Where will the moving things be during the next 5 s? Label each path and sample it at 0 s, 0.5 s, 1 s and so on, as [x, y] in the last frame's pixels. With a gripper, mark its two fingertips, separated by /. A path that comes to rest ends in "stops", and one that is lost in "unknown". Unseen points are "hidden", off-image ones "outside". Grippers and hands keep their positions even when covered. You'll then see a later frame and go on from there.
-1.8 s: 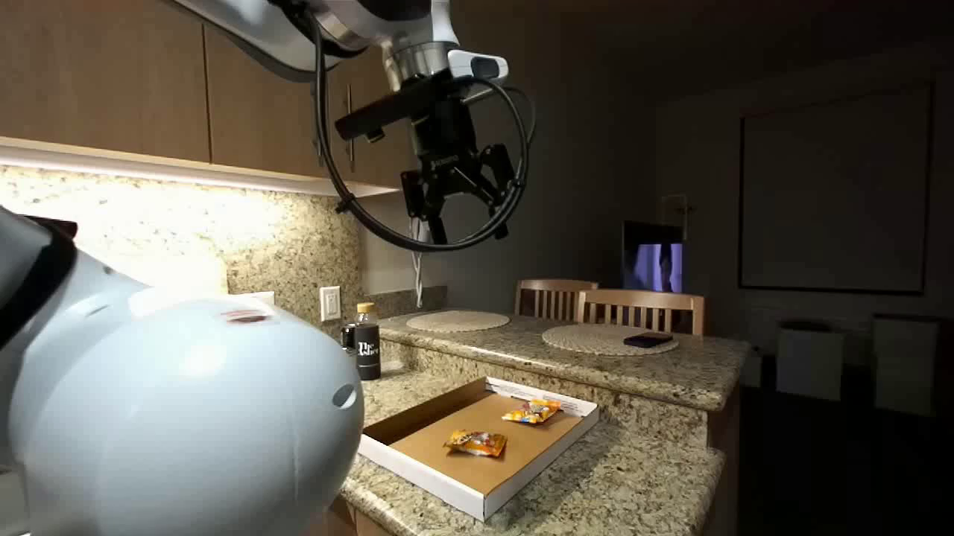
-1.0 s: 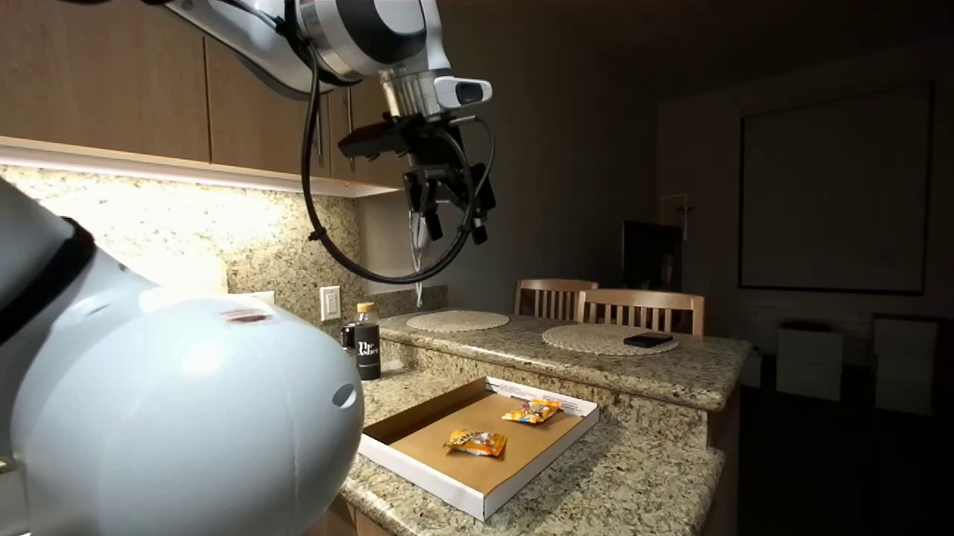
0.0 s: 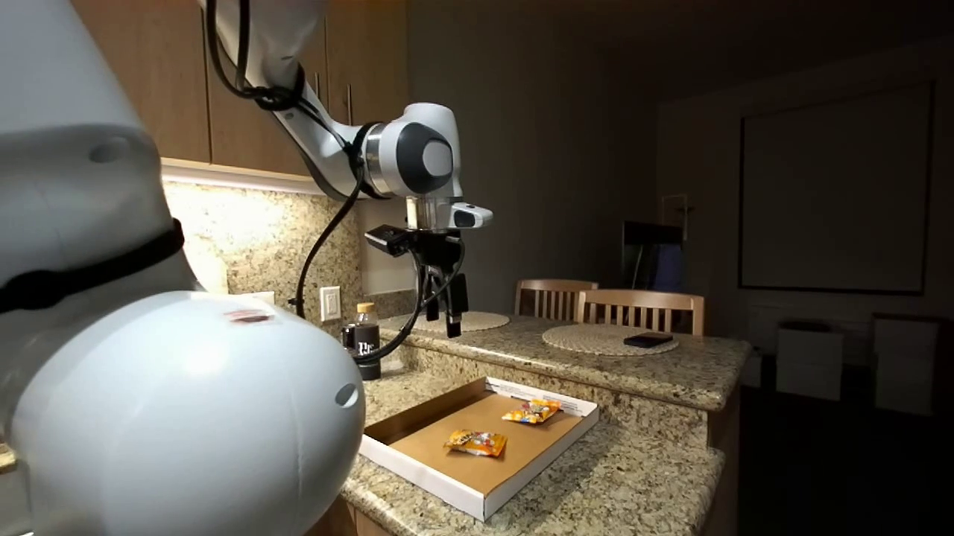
orange snack packet: [475, 442] [475, 442] [475, 442] [475, 442] [475, 442] [477, 443] [481, 439] [479, 435] [478, 416] [477, 389] [485, 352]
gripper: [454, 335]/[435, 321] [433, 368]/[413, 352] [460, 421]/[444, 406] [450, 441]/[435, 428] [453, 447]/[437, 438] [461, 445]/[446, 434] [466, 443]/[457, 435] [465, 440]/[463, 438] [462, 435]/[461, 434] [461, 401]/[460, 400] [467, 357]/[466, 356]

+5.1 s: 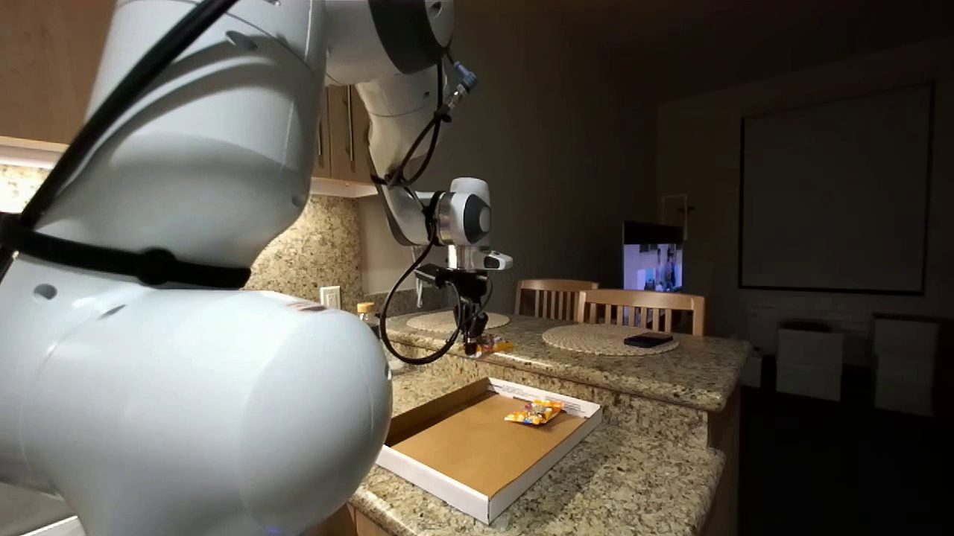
orange snack packet: [487, 345] [500, 326] [508, 325] [519, 326] [530, 338] [539, 342] [537, 347] stops
gripper: [471, 352]/[470, 351] [484, 337]/[483, 336] [488, 335]/[487, 334] [502, 334]/[502, 333] [510, 344]/[509, 343] [523, 344]/[522, 343] [526, 345]/[522, 341] [529, 335]/[519, 325] [510, 350]/[500, 338] [514, 379]/[506, 368] [513, 405]/[506, 394]

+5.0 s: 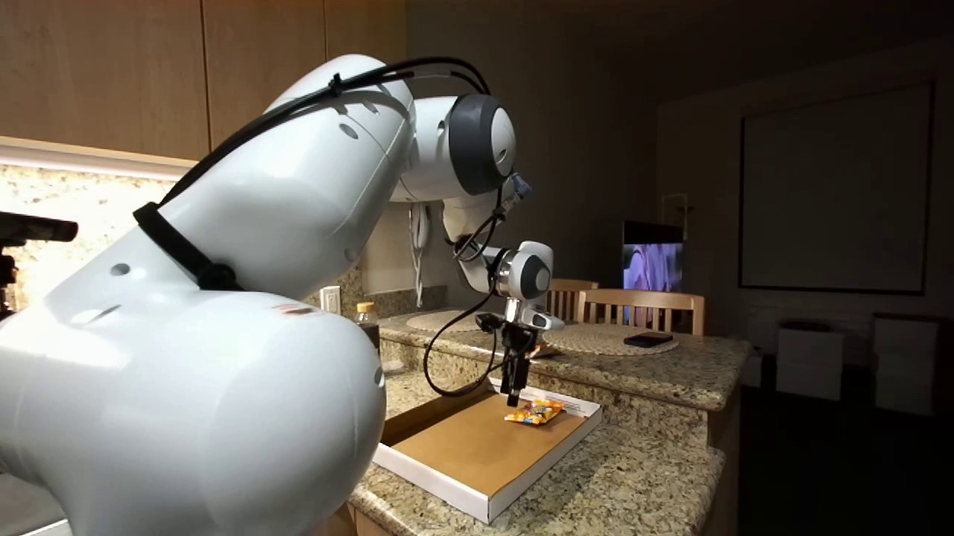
gripper: [513, 405]/[506, 394] [514, 412]/[508, 400] [518, 421]/[512, 409] [522, 421]/[518, 413] [522, 419]/[521, 417] [525, 419]/[524, 418] [521, 410]/[521, 410] [514, 391]/[514, 391] [528, 405]/[529, 401] [543, 435]/[548, 427] [543, 434]/[554, 424]

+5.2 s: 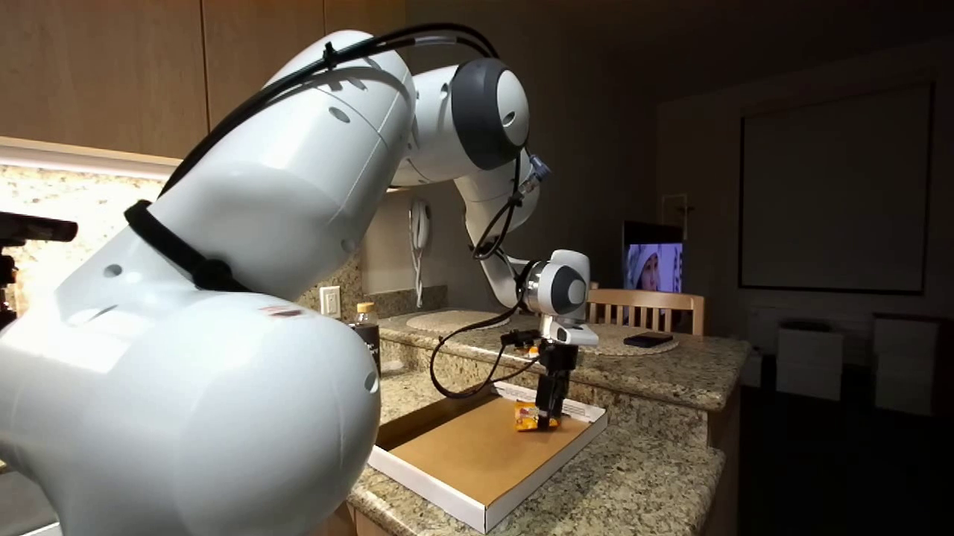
orange snack packet: [537, 417] [537, 417] [536, 417] [531, 418] [521, 417] [516, 418] [516, 418] [512, 416] [510, 415] [503, 414] [501, 413]
gripper: [544, 428]/[557, 417] [540, 430]/[556, 420] [546, 425]/[564, 414] [539, 433]/[556, 423] [548, 429]/[556, 424] [552, 426]/[553, 426] [551, 427]/[553, 426] [539, 426]/[549, 420] [528, 424]/[544, 414] [530, 425]/[538, 420] [534, 423]/[534, 423]

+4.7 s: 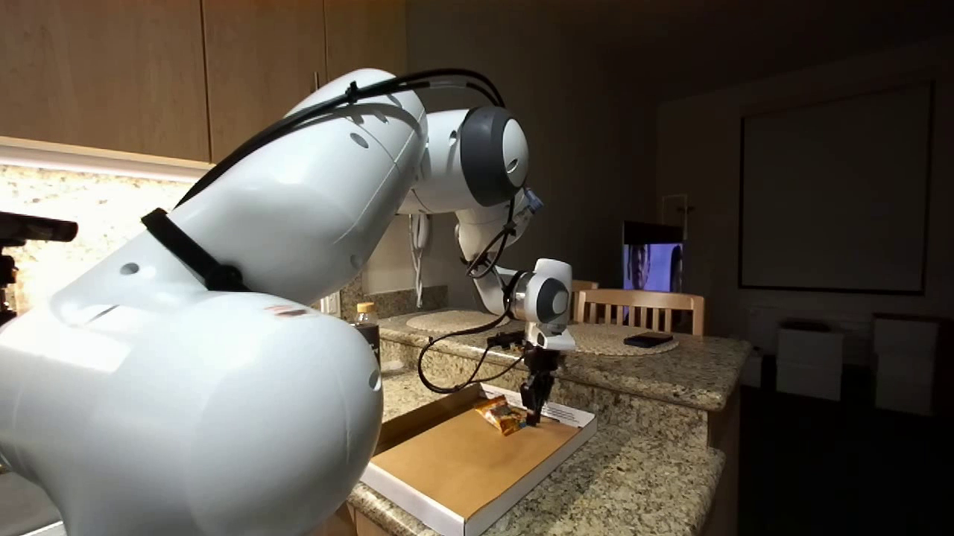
gripper: [532, 424]/[536, 421] [532, 422]/[533, 421] [521, 415]/[528, 408] [514, 412]/[526, 400] [506, 421]/[518, 410] [511, 425]/[517, 419] [519, 423]/[519, 423] [522, 423]/[523, 422] [524, 426]/[531, 419] [514, 427]/[526, 416] [516, 427]/[524, 420]

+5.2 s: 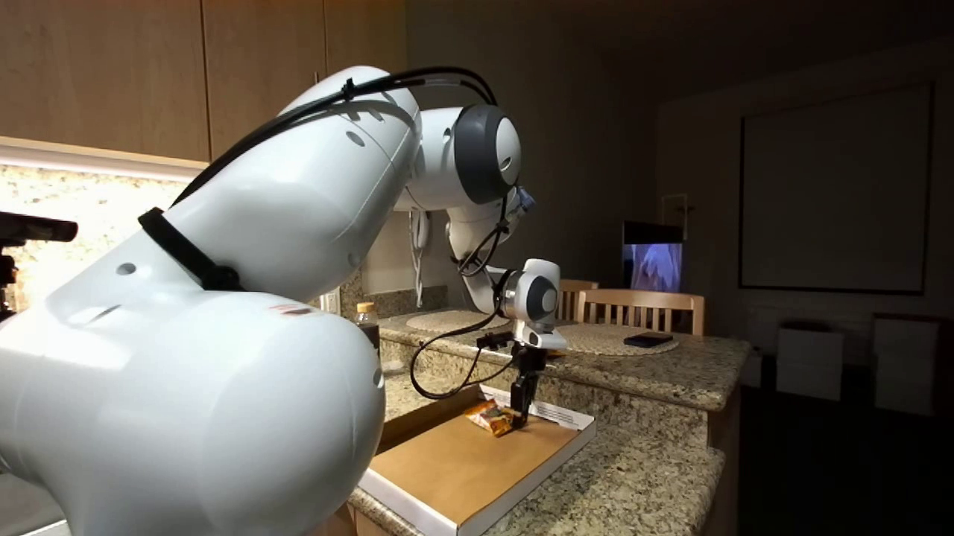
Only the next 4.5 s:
orange snack packet: [492, 417] [485, 417] [486, 417] [483, 418] stops
gripper: [518, 426]/[524, 421] [522, 425]/[522, 425] [523, 425]/[524, 424] [514, 419]/[521, 413] [503, 423]/[513, 415] [505, 426]/[509, 423] [508, 427]/[508, 426] [508, 424]/[510, 421] [499, 405]/[505, 397] [483, 408]/[485, 399]

